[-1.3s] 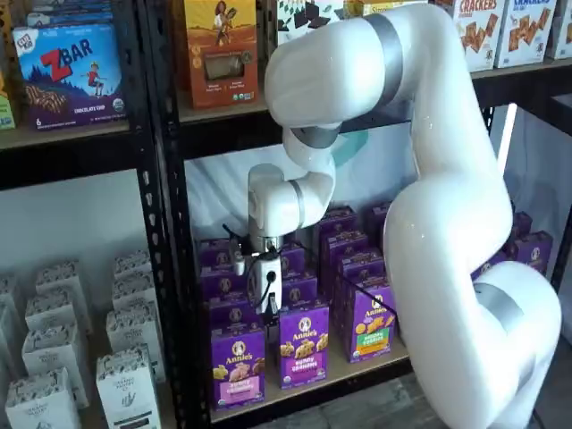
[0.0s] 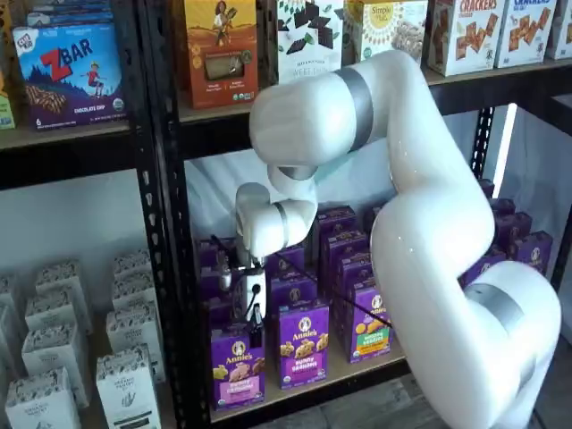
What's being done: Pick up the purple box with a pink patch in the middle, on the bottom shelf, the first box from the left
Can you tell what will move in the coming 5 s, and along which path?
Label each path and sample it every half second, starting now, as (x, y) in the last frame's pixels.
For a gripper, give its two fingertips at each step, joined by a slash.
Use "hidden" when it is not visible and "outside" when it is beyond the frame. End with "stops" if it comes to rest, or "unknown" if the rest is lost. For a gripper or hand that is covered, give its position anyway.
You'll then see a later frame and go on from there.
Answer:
robot gripper: (256, 348)/(249, 327) (256, 353)/(248, 332) (256, 357)/(248, 335) (255, 358)/(248, 337) (255, 359)/(248, 338) (255, 359)/(248, 338) (255, 359)/(248, 338) (254, 357)/(249, 341) stops

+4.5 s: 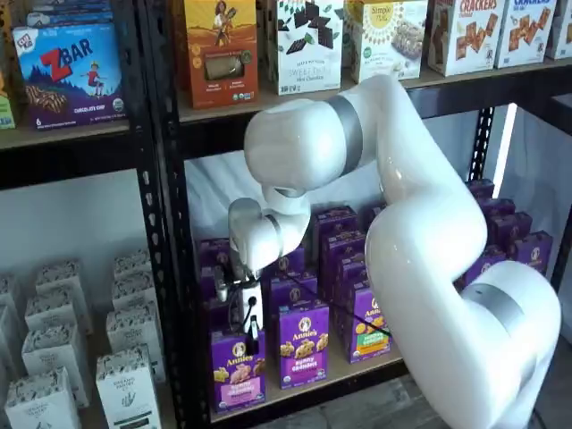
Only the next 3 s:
purple box with pink label: (239, 369) (242, 371) (246, 375) (251, 379) (261, 373) (272, 365) (284, 357)
robot gripper: (253, 355)/(249, 344) (256, 355)/(252, 344) (260, 357)/(257, 347) (265, 360)/(261, 350) (275, 353)/(271, 343) (287, 343)/(283, 333) (299, 334)/(294, 324)

